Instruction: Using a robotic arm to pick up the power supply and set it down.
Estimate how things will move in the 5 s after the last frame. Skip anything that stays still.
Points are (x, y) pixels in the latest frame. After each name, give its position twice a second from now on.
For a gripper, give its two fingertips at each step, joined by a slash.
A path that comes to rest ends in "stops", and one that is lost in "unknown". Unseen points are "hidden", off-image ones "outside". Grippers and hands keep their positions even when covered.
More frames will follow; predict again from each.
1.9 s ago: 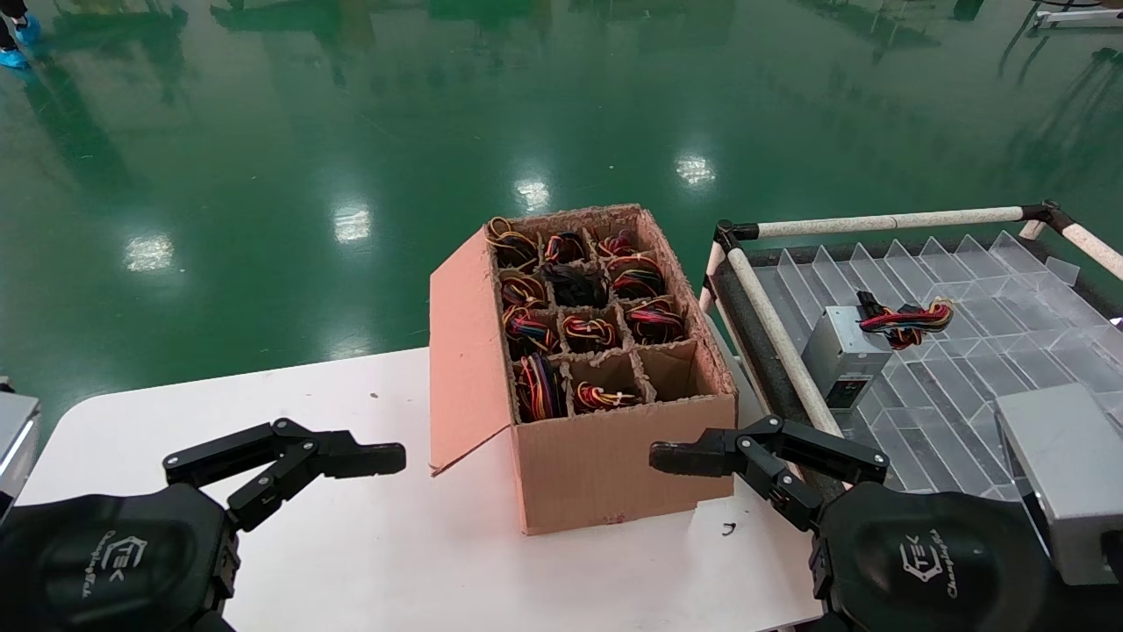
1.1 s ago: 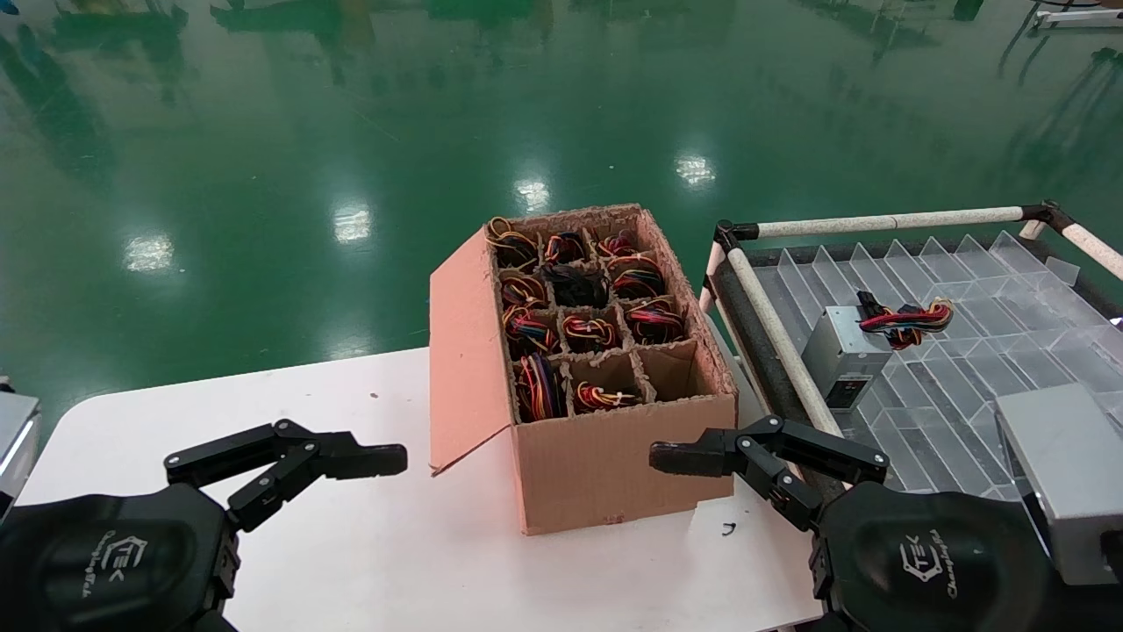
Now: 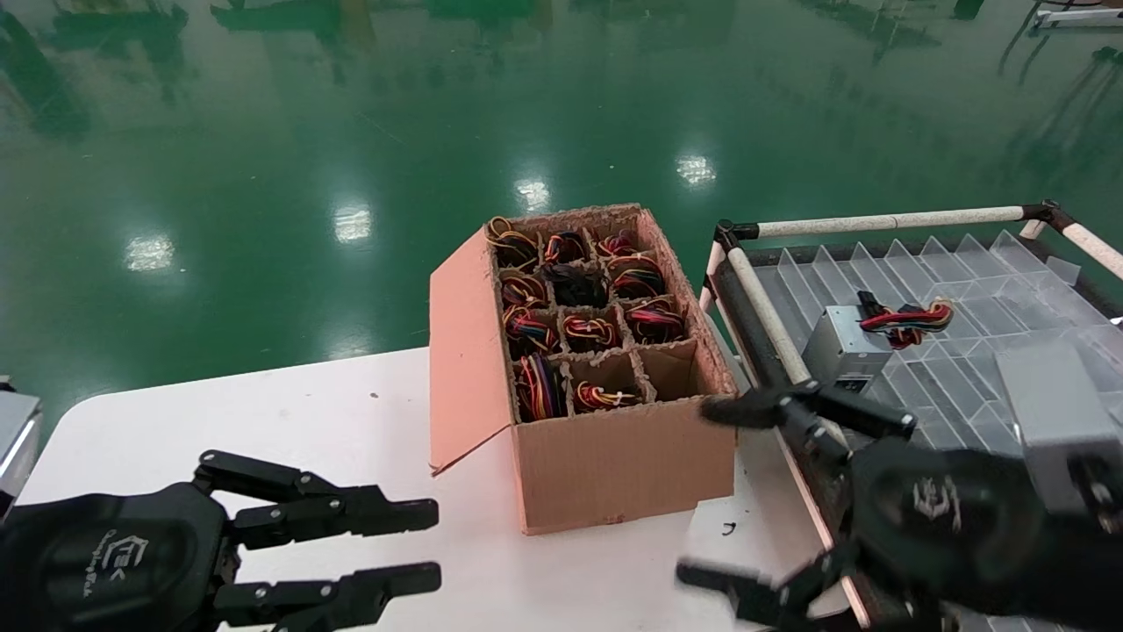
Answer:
grey power supply with coloured cables: (653, 344) (653, 344) (653, 344) (653, 344) (653, 344) (653, 344) (653, 344) (653, 344) (648, 321) (648, 281) (688, 241)
robot's left gripper: (430, 584)/(432, 507) (435, 552)/(436, 533) (436, 548)/(436, 538) (436, 548)/(436, 538) (436, 548)/(436, 538) (435, 550)/(436, 535) (432, 577)/(433, 512) (413, 628)/(419, 477) outside/(406, 459) stops
robot's right gripper: (694, 550)/(709, 428) (722, 446)/(748, 367) (703, 392)/(730, 326) (696, 372)/(715, 309) (691, 330)/(709, 277) (665, 330)/(676, 296) (667, 328)/(671, 317) (671, 312)/(672, 309) (670, 261)/(671, 258) (665, 205)/(667, 202) (718, 132)/(720, 127)

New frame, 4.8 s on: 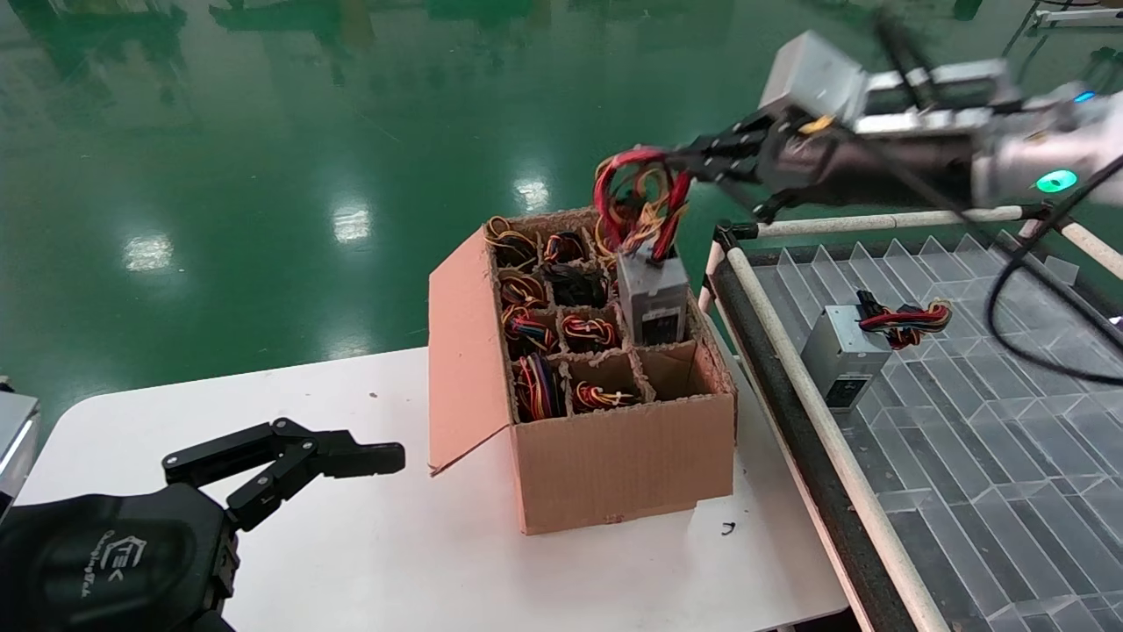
grey power supply with coloured cables: (648, 256) (750, 219) (867, 212) (960, 273) (964, 328) (941, 367) (907, 386) (886, 376) (907, 399) stops
robot's right gripper: (685, 169)/(686, 165) (791, 81)/(793, 76) (960, 70)/(963, 64) (1079, 128)/(1083, 123) (1076, 213)/(1080, 209) (1019, 267)/(1022, 264) (978, 289)/(981, 286) (963, 300)/(965, 297) (988, 317)/(991, 314) (1014, 324)/(1016, 321) (1009, 324)/(1014, 318)

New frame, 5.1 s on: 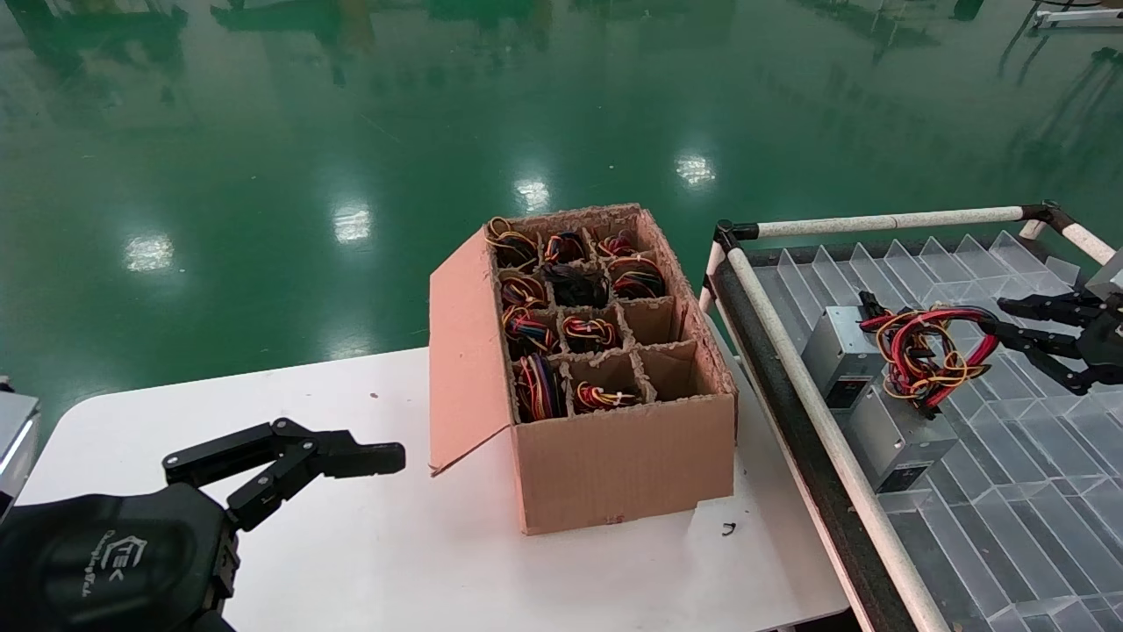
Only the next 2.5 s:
robot's right gripper: (1008, 325)/(1015, 317) (996, 332)/(1022, 307) (973, 335)/(1024, 294) (941, 315)/(998, 268) (874, 313)/(922, 258) (792, 356)/(829, 287)

